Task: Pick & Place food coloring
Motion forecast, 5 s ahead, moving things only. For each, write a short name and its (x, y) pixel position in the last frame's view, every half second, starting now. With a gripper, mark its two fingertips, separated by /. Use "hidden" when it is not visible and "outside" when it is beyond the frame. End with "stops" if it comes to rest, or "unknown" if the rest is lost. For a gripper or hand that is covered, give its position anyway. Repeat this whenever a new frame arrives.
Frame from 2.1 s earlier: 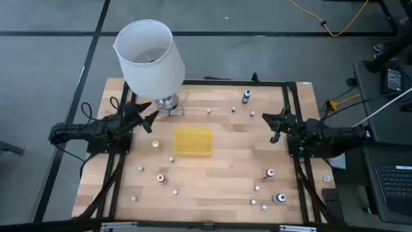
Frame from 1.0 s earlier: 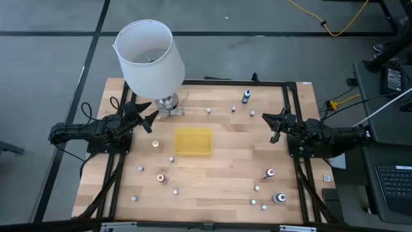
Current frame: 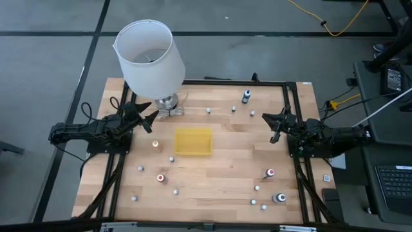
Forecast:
robot's right gripper: (262, 115)/(263, 114) (263, 115)/(263, 114) (263, 115)/(263, 114) (263, 115)/(263, 114) (264, 114)/(265, 110) (269, 100)/(274, 94) (274, 80)/(280, 76) (271, 77)/(278, 75) (261, 81)/(268, 80) (256, 86)/(263, 84) (249, 97)/(256, 95)

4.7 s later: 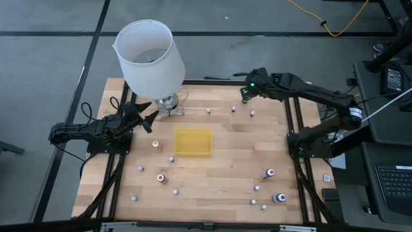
robot's right gripper: (252, 88)/(258, 85) (249, 104)/(255, 102) (249, 109)/(255, 108) (249, 114)/(255, 112) (251, 114)/(253, 113) (243, 113)/(245, 112) (238, 127)/(239, 126) (230, 140)/(231, 138) (211, 137)/(212, 136) (206, 136)/(207, 134) (205, 137)/(205, 136)

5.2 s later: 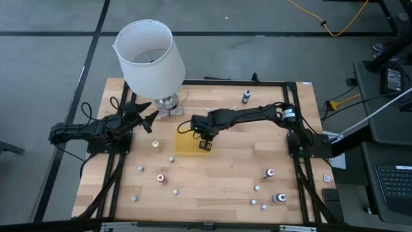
robot's right gripper: (204, 137)/(205, 134) (205, 136)/(206, 132) (206, 126)/(209, 121) (223, 107)/(229, 103) (228, 102)/(235, 100) (231, 108)/(238, 107) (230, 108)/(237, 108) (231, 108)/(235, 108) (226, 107)/(229, 106) (224, 109)/(225, 107) (219, 125)/(220, 123)

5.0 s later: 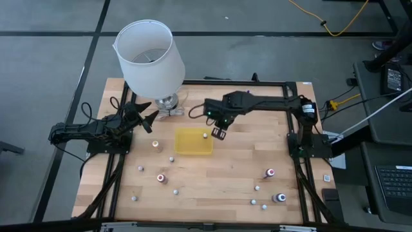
robot's right gripper: (219, 125)/(220, 123) (210, 133)/(211, 131) (201, 134)/(202, 132) (198, 136)/(198, 134) (198, 138)/(199, 136) (198, 134)/(199, 132) (198, 135)/(199, 131) (198, 131)/(199, 128) (196, 119)/(198, 115) (206, 106)/(212, 101) (205, 104)/(212, 98)

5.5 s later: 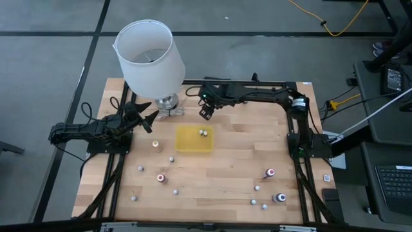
robot's right gripper: (206, 108)/(212, 101) (206, 112)/(211, 105) (206, 113)/(211, 106) (207, 113)/(211, 107) (208, 111)/(209, 109) (209, 108)/(210, 106) (207, 116)/(207, 114) (197, 133)/(197, 131) stops

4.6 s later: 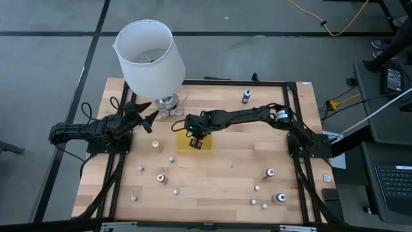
robot's right gripper: (194, 133)/(195, 131) (196, 133)/(198, 130) (196, 133)/(198, 129) (197, 136)/(198, 131) (218, 155)/(216, 145) (244, 178)/(238, 167) (253, 191)/(248, 180) (260, 194)/(254, 183) (259, 195)/(255, 186) (258, 191)/(256, 189) (258, 187)/(256, 185)

